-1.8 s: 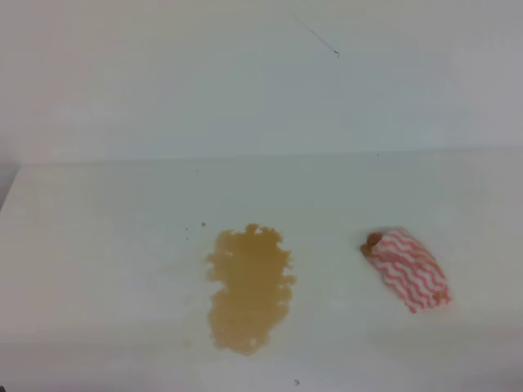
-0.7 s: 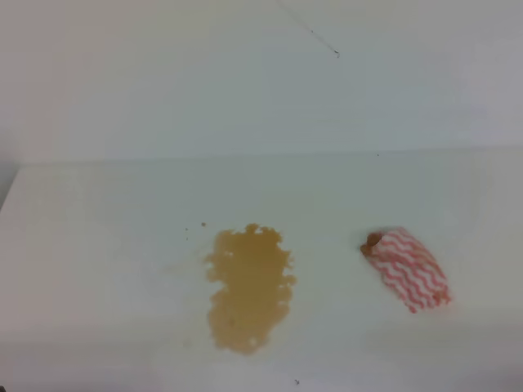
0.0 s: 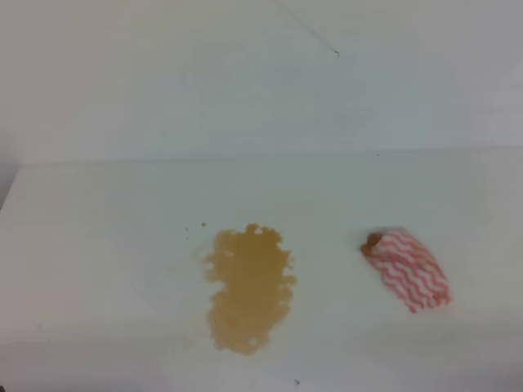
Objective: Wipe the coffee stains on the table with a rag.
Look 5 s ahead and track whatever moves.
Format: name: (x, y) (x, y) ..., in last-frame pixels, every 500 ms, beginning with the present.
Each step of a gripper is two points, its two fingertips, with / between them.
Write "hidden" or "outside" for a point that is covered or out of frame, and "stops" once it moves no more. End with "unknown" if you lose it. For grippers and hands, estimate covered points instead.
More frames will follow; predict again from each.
pink and white striped rag: (407, 269) (407, 269) (407, 269) (407, 269) (407, 269) (407, 269) (408, 269) (389, 257) (320, 260) (234, 319) (238, 317)
robot's right gripper: outside outside outside outside (480, 218)/(488, 214) (385, 247)/(418, 227) (379, 273)/(413, 250) (397, 262)/(408, 254) (308, 234)/(311, 232) (230, 302)/(231, 300) (233, 327)/(234, 325)

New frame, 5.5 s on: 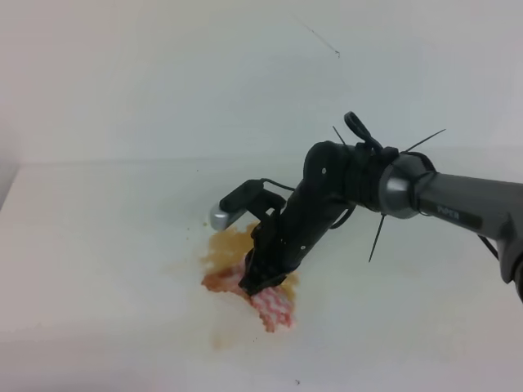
pink and white striped rag: (254, 293) (270, 277) (280, 222) (277, 210) (247, 240) (224, 255) (203, 263) (206, 271) (256, 249) (302, 230) (336, 231)
robot's right gripper: (261, 295)/(263, 293) (272, 269)/(273, 267) (270, 210)/(272, 208) (288, 208)/(290, 207) (257, 236)/(259, 235) (222, 252)/(225, 250) (192, 244)/(195, 243) (199, 264)/(201, 262) (256, 239)/(259, 238) (303, 216)/(306, 214) (325, 185)/(328, 184)

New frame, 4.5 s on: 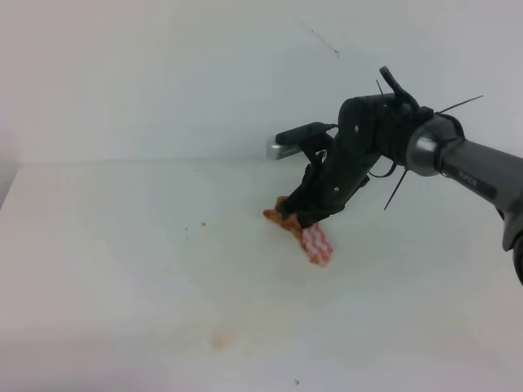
pink and white striped rag: (302, 230) (336, 231) (361, 248) (365, 275) (365, 282) stops
robot's right gripper: (303, 216)/(306, 214) (325, 185)/(328, 184) (363, 239)/(369, 236) (353, 235)/(385, 215) (452, 141)/(454, 140) outside outside outside outside outside outside

